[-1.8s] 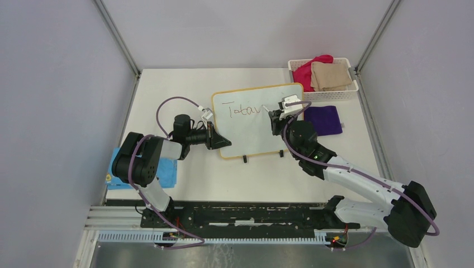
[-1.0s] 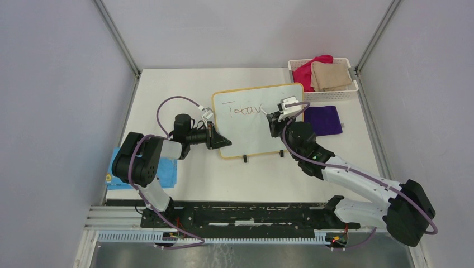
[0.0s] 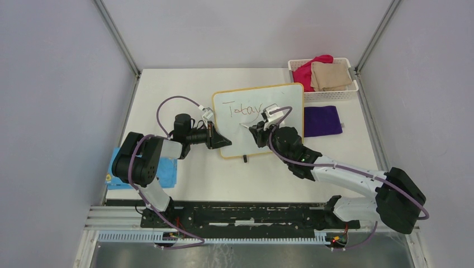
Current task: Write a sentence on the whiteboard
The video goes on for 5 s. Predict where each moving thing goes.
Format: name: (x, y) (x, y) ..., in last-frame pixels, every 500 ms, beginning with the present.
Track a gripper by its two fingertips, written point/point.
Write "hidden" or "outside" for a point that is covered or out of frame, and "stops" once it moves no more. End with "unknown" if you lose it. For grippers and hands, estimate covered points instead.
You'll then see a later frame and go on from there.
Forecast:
white marker pen: (250, 128) (275, 109) (276, 110) (275, 107) (275, 107) (279, 108) (279, 108) (279, 109) (279, 110) (282, 112) (283, 114)
robot's right gripper: (251, 127)/(253, 126) (275, 109)/(278, 108) (277, 109)/(279, 109) (277, 106)/(279, 106) (275, 108)/(278, 108) (283, 106)/(285, 106) (284, 109)/(286, 108) (281, 107)/(283, 107) (280, 109)/(282, 108) (284, 111)/(286, 111) (285, 115)/(287, 114)

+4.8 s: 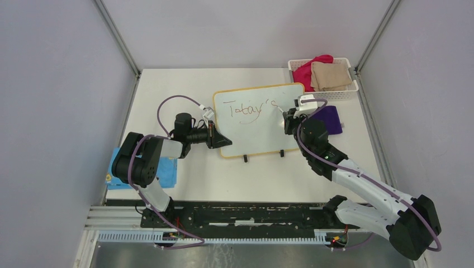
white marker pen: (284, 113) (280, 118) (274, 116) (268, 134) (258, 142) (260, 128) (253, 133) (250, 146) (244, 145) stops
robot's right gripper: (286, 112)/(288, 112) (281, 117)/(283, 116) (276, 116)/(278, 115) (269, 133)/(271, 131) (257, 142)/(259, 141) (261, 125)/(263, 124) (251, 135)/(253, 134) (250, 144)/(252, 143) (244, 142)/(245, 141) stops

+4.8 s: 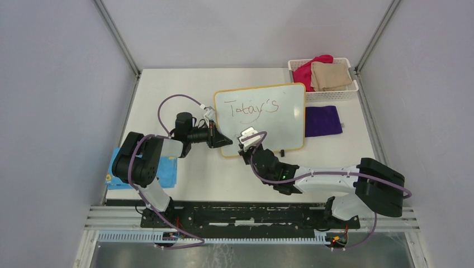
white marker pen: (241, 144) (244, 145) (247, 144) (250, 140) (250, 145) (248, 154) (248, 149) (250, 142) (252, 140) stops
robot's right gripper: (242, 140)/(244, 139) (245, 144)/(247, 143) (249, 141)/(251, 140) (251, 137)/(253, 136) (250, 142)/(252, 140) (249, 153)/(250, 152) (238, 152)/(240, 151) (252, 138)/(254, 137) (253, 139)/(255, 138) (253, 142)/(255, 140) (256, 143)/(258, 142)

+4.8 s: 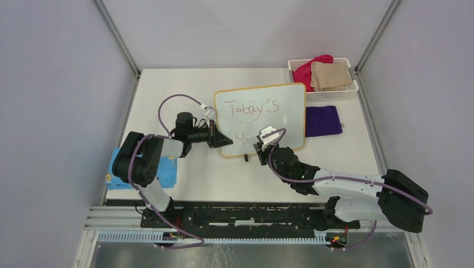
white marker pen: (254, 144) (255, 141) (253, 138) (253, 138) (256, 137) (256, 137) (257, 139) (260, 142) (260, 139) stops
robot's right gripper: (255, 143)/(257, 142) (256, 140)/(258, 138) (253, 137)/(255, 136) (253, 138)/(255, 137) (257, 135)/(259, 134) (257, 136)/(259, 135) (258, 139)/(260, 138) (262, 141)/(264, 140) (262, 136)/(264, 135) (262, 135)/(264, 134) (263, 140)/(265, 139)

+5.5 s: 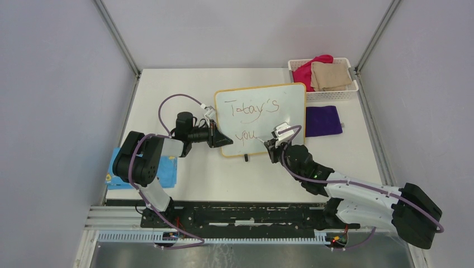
white marker pen: (265, 143) (264, 137) (265, 138) (267, 143) (267, 141) (268, 137) (275, 132) (280, 130) stops
robot's right gripper: (266, 142)/(267, 141) (264, 136)/(266, 135) (265, 136)/(267, 135) (268, 142)/(270, 141) (267, 140)/(269, 139) (268, 136)/(270, 136) (274, 132)/(276, 131) (284, 134)/(286, 133) (283, 135)/(285, 135) (281, 128)/(283, 127) (281, 126)/(283, 125)

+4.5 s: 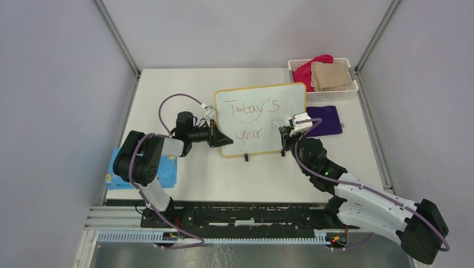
white marker pen: (281, 129) (281, 130) (282, 132) (282, 139) (282, 140) (280, 136) (281, 138) (282, 140) (287, 137) stops
robot's right gripper: (281, 127)/(283, 126) (281, 126)/(283, 125) (283, 131)/(285, 130) (283, 140)/(285, 139) (283, 140)/(284, 139) (281, 135)/(283, 134) (278, 136)/(280, 135) (283, 140)/(285, 139) (287, 136)/(289, 136) stops

